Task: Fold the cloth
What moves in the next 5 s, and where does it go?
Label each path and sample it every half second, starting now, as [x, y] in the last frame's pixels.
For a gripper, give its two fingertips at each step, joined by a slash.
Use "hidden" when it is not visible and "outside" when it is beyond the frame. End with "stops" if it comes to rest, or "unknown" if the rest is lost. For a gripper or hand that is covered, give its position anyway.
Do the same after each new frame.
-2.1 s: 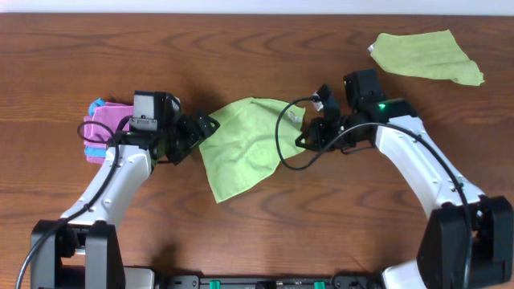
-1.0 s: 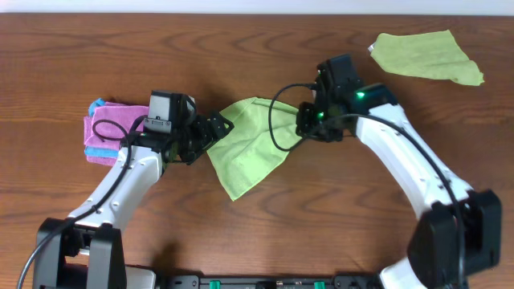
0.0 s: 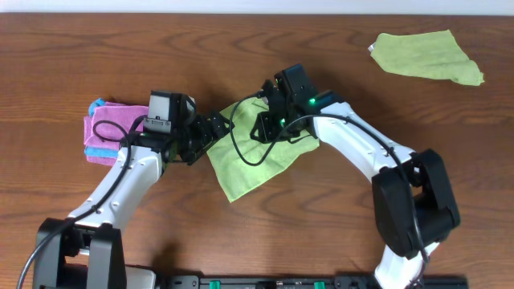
green cloth: [257, 145] [256, 145] [256, 145] [256, 146] [261, 150] [266, 154] [274, 161] [277, 165] stops
robot's left gripper: [209, 146]/[233, 125] [210, 146]/[233, 125] [211, 146]/[234, 125] [211, 146]/[234, 125] [211, 146]/[234, 124] [212, 143]/[234, 122] [212, 143]/[234, 122] [212, 140]/[234, 119] [219, 139]/[245, 121] [220, 143]/[244, 122] [228, 136]/[247, 115]
robot's right gripper: [252, 136]/[259, 136] [308, 128]/[335, 126] [303, 147]/[324, 146] [297, 139]/[314, 136] [307, 154]/[312, 153] [317, 173]/[317, 173] [325, 185]/[335, 186] [319, 158]/[341, 157] [305, 135]/[326, 132] [311, 122]/[331, 119] [313, 123]/[330, 120]

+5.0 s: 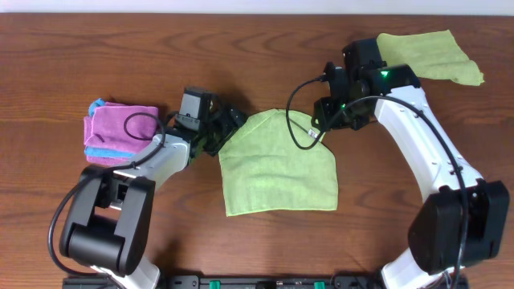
green cloth: [277, 165] [276, 163] [274, 162] [273, 161] [271, 161] [272, 160] [272, 159] stops
robot's left gripper: [228, 136]/[247, 115] [242, 123]/[246, 118] [227, 113]/[229, 110] [208, 111]/[211, 107] [207, 104]/[217, 89] [224, 108]/[237, 92] [240, 124]/[256, 109] [245, 133]/[262, 118] [247, 137]/[264, 122] [221, 146]/[246, 132] [193, 185]/[218, 163]
robot's right gripper: [313, 123]/[330, 120] [315, 125]/[329, 123] [319, 137]/[330, 135] [318, 135]/[328, 133] [310, 125]/[310, 125] [307, 125]/[307, 125] [309, 125]/[309, 125] [308, 111]/[308, 111] [306, 105]/[309, 104] [317, 114]/[341, 110] [354, 159]/[378, 163]

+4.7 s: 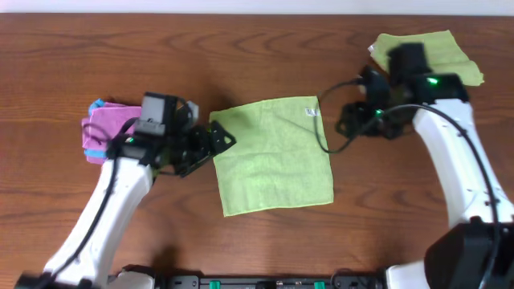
robot's left gripper: [206, 159]/[233, 142] [195, 201]/[214, 175] [203, 217]/[212, 185] [204, 209]/[213, 178] [217, 202]/[224, 171] [225, 207]/[234, 176] [228, 211]/[235, 189] [233, 211]/[240, 194] [234, 212]/[243, 195] [234, 214]/[246, 198] [240, 213]/[241, 212]
robot's right gripper: [338, 129]/[361, 129] [349, 172]/[373, 175] [340, 176]/[361, 182] [337, 176]/[357, 184] [331, 184]/[349, 193] [328, 185]/[345, 196] [314, 185]/[331, 192] stops

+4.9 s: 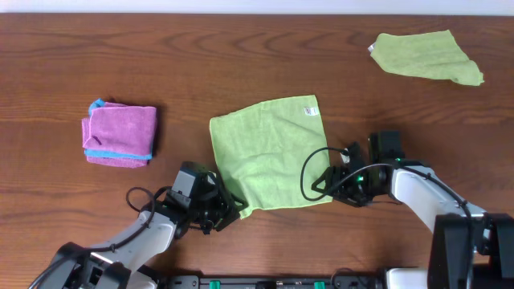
green cloth: [272, 155] [270, 153] [271, 146] [270, 138] [270, 129] [271, 126] stops
robot's left gripper: [239, 214]/[245, 208] [241, 206]/[241, 206] [231, 178]/[232, 177] [220, 161]/[220, 161] [219, 140]/[220, 140] [221, 114]/[221, 114] [218, 119]/[218, 118] [217, 119]/[217, 119] [208, 123]/[221, 113] [204, 118]/[221, 106] [222, 113]/[224, 112]
robot's right gripper: [313, 188]/[329, 195] [316, 192]/[322, 195] [321, 183]/[321, 183] [318, 156]/[318, 156] [314, 141]/[314, 141] [312, 117]/[312, 117] [309, 109]/[309, 109] [306, 114]/[306, 114] [290, 111]/[310, 113] [294, 114]/[322, 119] [308, 112]/[340, 121]

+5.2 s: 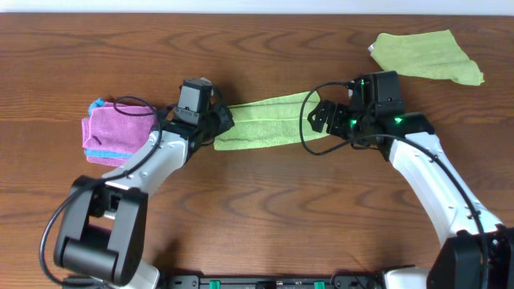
green cloth: [271, 122] [269, 122] [269, 122] [269, 122] [267, 122] [264, 124] [257, 124] [250, 124] [246, 125] [243, 125] [241, 125]
robot's left gripper: [228, 117]/[228, 116] [228, 127]/[228, 127] [227, 127]/[227, 127] [227, 128]/[227, 127] [226, 128]/[227, 128] [226, 128]/[226, 128] [226, 128]/[226, 128] [226, 128]/[226, 128] [224, 119]/[224, 119] [207, 107]/[207, 107] [197, 105]/[198, 105]
robot's right gripper: [309, 117]/[341, 128] [309, 124]/[340, 138] [304, 129]/[334, 144] [303, 119]/[327, 132] [310, 122]/[311, 122] [300, 119]/[300, 119] [278, 124]/[278, 124] [257, 121]/[257, 121] [256, 121]/[256, 121] [246, 124]/[246, 124] [240, 122]/[240, 122]

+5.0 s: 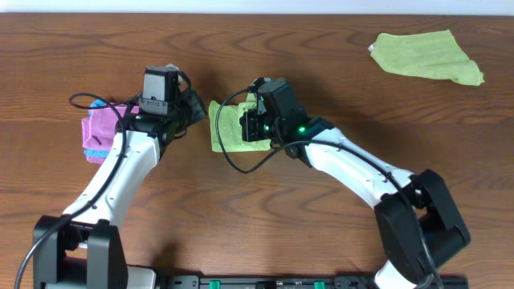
robot's left gripper: [197, 105]/[198, 105] [195, 104]/[196, 104] [178, 98]/[178, 97] [177, 97]/[178, 97] [177, 97]/[178, 97] [161, 101]/[186, 85] [164, 110]/[190, 90] [180, 126]/[201, 104] [158, 158]/[175, 134] [179, 176]/[189, 147] [202, 166]/[213, 138]
robot's right gripper: [240, 122]/[240, 122] [225, 118]/[225, 118] [221, 126]/[221, 126] [200, 137]/[231, 131] [193, 115]/[225, 109] [274, 101]/[313, 98] [320, 147]/[364, 143] [367, 187]/[408, 200] [375, 185]/[417, 200] stops

